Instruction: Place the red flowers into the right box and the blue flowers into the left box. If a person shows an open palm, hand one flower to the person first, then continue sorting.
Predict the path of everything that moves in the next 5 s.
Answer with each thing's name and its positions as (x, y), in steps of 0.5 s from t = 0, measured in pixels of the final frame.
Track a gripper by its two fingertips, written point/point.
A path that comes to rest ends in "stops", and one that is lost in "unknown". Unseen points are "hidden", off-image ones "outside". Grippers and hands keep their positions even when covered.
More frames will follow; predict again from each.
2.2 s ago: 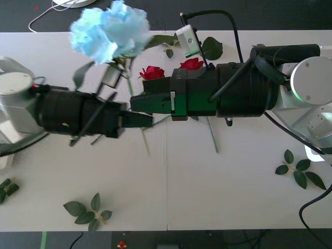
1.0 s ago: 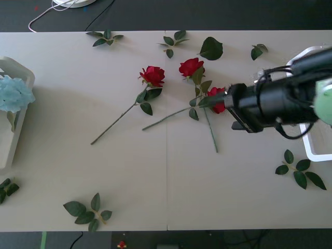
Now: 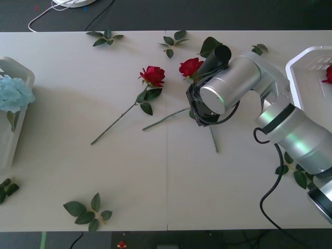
red rose: (194, 107) (194, 107) (194, 108) (194, 107) (194, 107) (202, 105) (222, 103) (215, 118) stops
left gripper: outside outside outside outside outside outside outside (82, 76)/(84, 73) (108, 92)/(111, 89) (122, 106)/(125, 103) (130, 111)/(140, 111)
right gripper: (199, 112)/(193, 99) (200, 112)/(194, 100) (201, 112)/(196, 101) (199, 108)/(196, 100) (198, 105)/(196, 100) (204, 98)/(202, 95) (221, 86)/(218, 82) (223, 94)/(215, 82) (220, 114)/(212, 105) (219, 118)/(209, 110) (218, 117)/(212, 112)

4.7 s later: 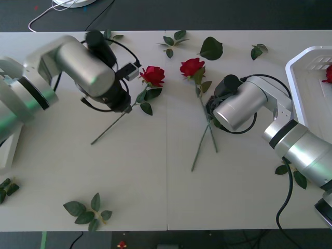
red rose: (214, 119) (215, 121) (216, 122) (249, 96) (282, 94) (314, 92) (322, 93) (314, 98) (310, 100) stops
red rose: (137, 101) (137, 101) (137, 101) (136, 100) (106, 70) (75, 40) (90, 25) (136, 20) (173, 18) (185, 18) (186, 18)
left gripper: (127, 112)/(131, 108) (133, 110)/(149, 114) (132, 100)/(144, 108) (136, 101)/(139, 103) (104, 74)/(107, 74) (72, 47)/(74, 45) (90, 27)/(92, 24) (142, 13)/(142, 10) (180, 5)/(179, 1) (192, 3)/(191, 0) (192, 3)/(191, 0)
right gripper: (219, 118)/(209, 110) (217, 116)/(214, 114) (216, 114)/(214, 112) (246, 90)/(244, 88) (278, 87)/(276, 85) (310, 84)/(308, 82) (308, 78)/(307, 75) (283, 69)/(285, 65) (260, 70)/(270, 57) (223, 82)/(235, 59) (177, 88)/(187, 63)

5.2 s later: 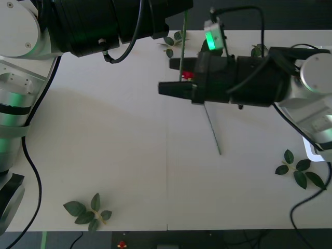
red rose: (186, 18) (185, 20) (188, 21) (192, 21) (197, 22) (254, 28) (328, 36) hidden hidden (330, 86) (330, 87)
left gripper: (192, 3)/(191, 0) (192, 3)/(191, 0) (195, 4)/(192, 0) (200, 5)/(193, 0) (204, 7)/(194, 0) (186, 14)/(174, 3) (143, 30)/(132, 11) (72, 62)/(73, 31) (66, 98)/(67, 66) (62, 102)/(62, 73) (55, 103)/(56, 77)
right gripper: (159, 88)/(170, 63) (152, 69)/(159, 57) (157, 63)/(160, 57) (163, 61)/(165, 56) (168, 60)/(170, 55) (227, 70)/(229, 66) (303, 84)/(305, 80) outside outside outside (327, 111)/(331, 96)

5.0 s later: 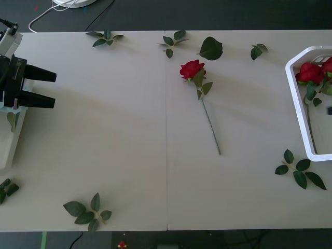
red rose: (201, 98) (201, 98) (201, 98) (201, 98) (201, 98) (201, 98) (199, 99) (208, 90) (219, 80) hidden hidden
right gripper: (327, 111)/(331, 96) (265, 85)/(279, 75) (216, 76)/(223, 67) (196, 84)/(205, 76) (185, 95)/(202, 88) (188, 97)/(204, 91) (195, 94)/(199, 92) (205, 85)/(208, 83) (216, 74)/(219, 72) outside outside

